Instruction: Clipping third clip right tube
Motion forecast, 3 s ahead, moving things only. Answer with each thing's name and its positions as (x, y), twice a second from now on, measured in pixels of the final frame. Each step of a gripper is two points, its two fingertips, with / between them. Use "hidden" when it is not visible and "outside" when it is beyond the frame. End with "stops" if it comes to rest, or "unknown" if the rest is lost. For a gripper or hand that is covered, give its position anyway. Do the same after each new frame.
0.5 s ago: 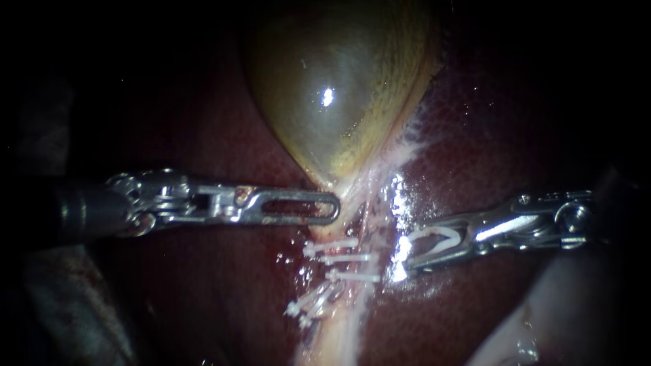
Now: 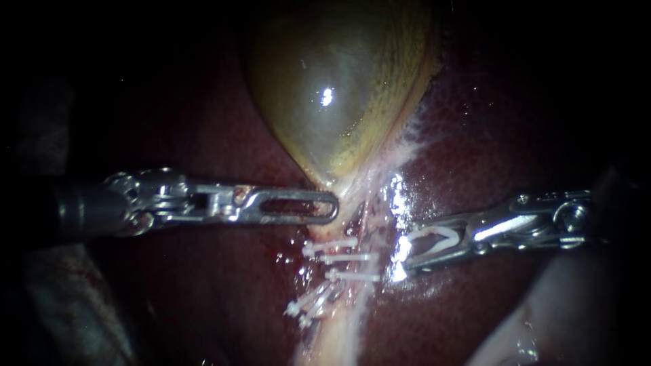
white surgical clip: (434, 244) (410, 238) (387, 231) (365, 226) (352, 222) stops
left gripper: (338, 205)/(335, 210) (328, 204)/(324, 209) (317, 202)/(314, 208) (312, 202)/(309, 208) stops
right gripper: (408, 236)/(400, 270) (386, 229)/(377, 261) (364, 222)/(354, 252) (344, 216)/(332, 244) (331, 214)/(322, 237) (328, 216)/(323, 231) (328, 216)/(323, 230)

